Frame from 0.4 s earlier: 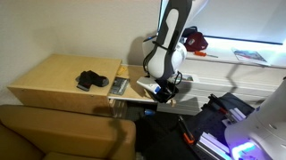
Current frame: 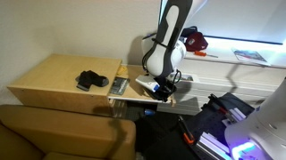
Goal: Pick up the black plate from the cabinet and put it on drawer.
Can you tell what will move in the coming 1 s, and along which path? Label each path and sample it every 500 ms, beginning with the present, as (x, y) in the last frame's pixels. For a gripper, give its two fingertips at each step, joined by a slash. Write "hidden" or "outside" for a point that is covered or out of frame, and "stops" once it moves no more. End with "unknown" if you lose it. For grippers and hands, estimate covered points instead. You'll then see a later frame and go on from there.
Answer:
gripper: (165, 101)/(162, 99) (168, 101)/(160, 97) (164, 92)/(155, 86)

